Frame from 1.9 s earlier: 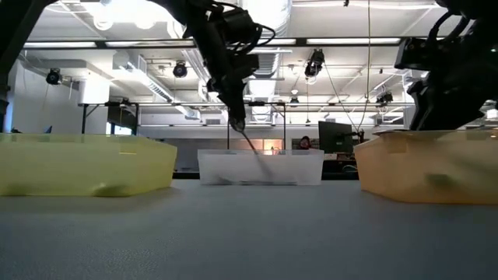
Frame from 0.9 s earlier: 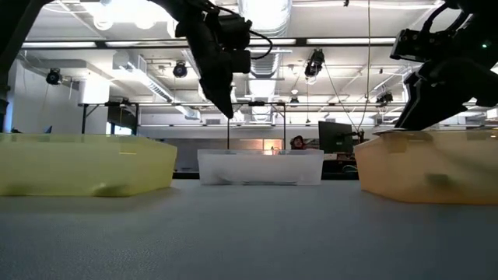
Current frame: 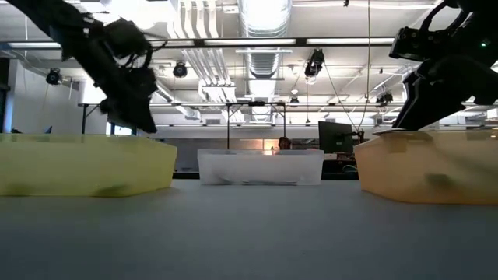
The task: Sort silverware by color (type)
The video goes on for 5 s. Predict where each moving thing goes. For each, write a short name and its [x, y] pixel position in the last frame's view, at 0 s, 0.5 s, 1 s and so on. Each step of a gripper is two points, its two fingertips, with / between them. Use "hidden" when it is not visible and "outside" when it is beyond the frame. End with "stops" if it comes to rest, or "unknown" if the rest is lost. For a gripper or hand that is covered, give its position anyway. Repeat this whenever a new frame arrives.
gray utensil: hidden hidden hidden hidden hidden hidden [182, 129] [141, 135] hidden hidden hidden
robot's left gripper: [153, 132]/[156, 131] [138, 154]/[148, 151] [126, 180]/[143, 175] [138, 180]/[152, 178] [133, 187]/[144, 187] [157, 176]/[159, 176] [188, 130]/[189, 130] [132, 140]/[134, 139] [116, 145]/[119, 142] [130, 140]/[134, 137] [132, 145]/[142, 142]

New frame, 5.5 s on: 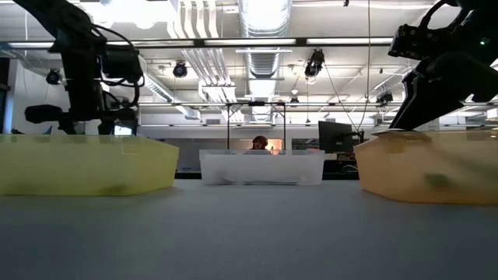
teal-handled spoon: hidden hidden hidden hidden [195, 108] [235, 71] [256, 48] [265, 33] [277, 55] [293, 76] [315, 77]
robot's left gripper: [90, 156]/[103, 156] [86, 171]/[100, 170] [93, 185]/[105, 185] [137, 162]/[139, 161] [200, 109]/[202, 109] [251, 66]/[252, 65] [263, 45]/[263, 44] [271, 30]/[272, 28] [281, 26]/[282, 24] [298, 70]/[300, 68] [318, 72]/[320, 69]
robot's right gripper: [394, 132]/[392, 130] [394, 132]/[392, 130] [394, 132]/[392, 130] [394, 132]/[392, 130] [394, 132]/[392, 130] [424, 141]/[415, 141] [419, 140]/[405, 136] [396, 121]/[388, 123] [381, 117]/[382, 125] [346, 37]/[351, 52] [333, 41]/[343, 61]

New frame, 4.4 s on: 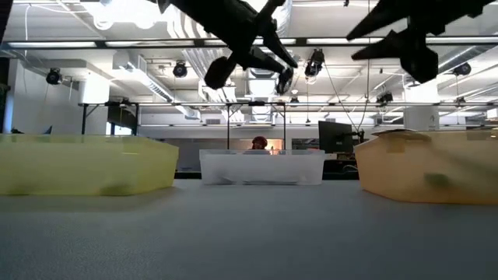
teal-handled spoon: [288, 75] [314, 79] [321, 71] [338, 63] [351, 63] [350, 69] [366, 68] [463, 97] hidden hidden hidden
robot's left gripper: [293, 68]/[295, 65] [316, 74]/[318, 71] [320, 68]/[322, 65] [324, 57]/[326, 54] [351, 65]/[354, 63] [351, 55]/[354, 52] [357, 55]/[367, 44] [374, 45]/[388, 23] [346, 40]/[359, 21] [183, 52]/[189, 46] [177, 74]/[179, 59]
robot's right gripper: [348, 45]/[353, 60] [336, 40]/[344, 59] [332, 43]/[342, 64] [331, 43]/[342, 63] [329, 51]/[340, 70] [331, 53]/[337, 63] [336, 52]/[337, 54] [417, 94]/[416, 96] [485, 116]/[476, 127] [423, 58]/[416, 69] [406, 50]/[402, 66]

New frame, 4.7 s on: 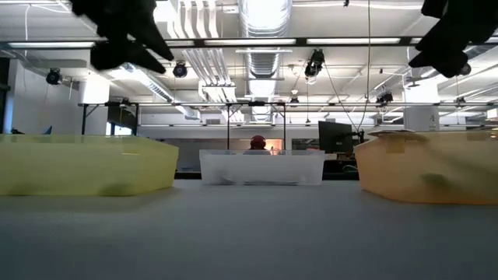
yellow plastic bin: [86, 165] [86, 165] [86, 165] [86, 165] [93, 166] [96, 166] stops
robot's left gripper: [166, 70]/[173, 60] [168, 96]/[171, 82] [157, 137]/[161, 126] [143, 174]/[149, 163] [156, 189]/[162, 181] [180, 97]/[183, 80] [153, 1]/outside outside outside [124, 49]/[119, 31] [125, 71]/[121, 54]
robot's right gripper: [417, 52]/[412, 65] [406, 70]/[403, 84] [406, 101]/[406, 113] [405, 106]/[405, 117] [405, 106]/[405, 117] [405, 105]/[405, 116] [404, 95]/[404, 107] [404, 94]/[403, 106] [404, 94]/[403, 106] [394, 100]/[396, 111] [391, 122]/[398, 129]

